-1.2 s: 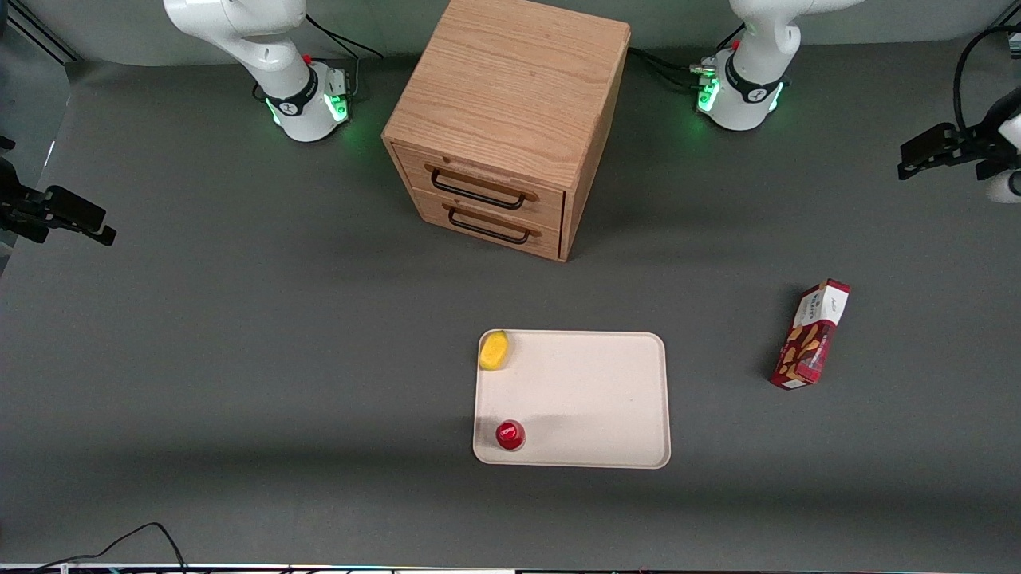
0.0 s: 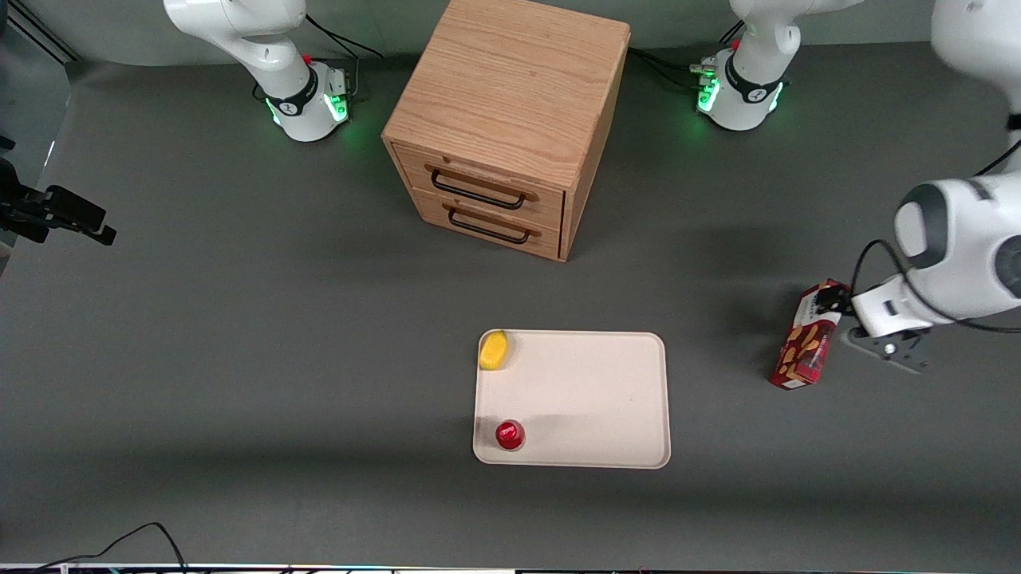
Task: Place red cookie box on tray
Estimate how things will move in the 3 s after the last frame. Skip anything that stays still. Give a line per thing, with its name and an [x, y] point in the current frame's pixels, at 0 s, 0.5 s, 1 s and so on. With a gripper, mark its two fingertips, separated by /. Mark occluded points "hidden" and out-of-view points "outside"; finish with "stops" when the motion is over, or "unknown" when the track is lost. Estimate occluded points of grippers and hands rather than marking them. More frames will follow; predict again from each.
red cookie box: [810, 335] [819, 332] [821, 313] [734, 309] [660, 371] [649, 384] [649, 384]
right gripper: [818, 308]/[818, 292] [813, 325]/[816, 309] [824, 310]/[824, 293] [730, 309]/[729, 292] [648, 368]/[649, 353] [653, 374]/[655, 360] [779, 291]/[777, 272]

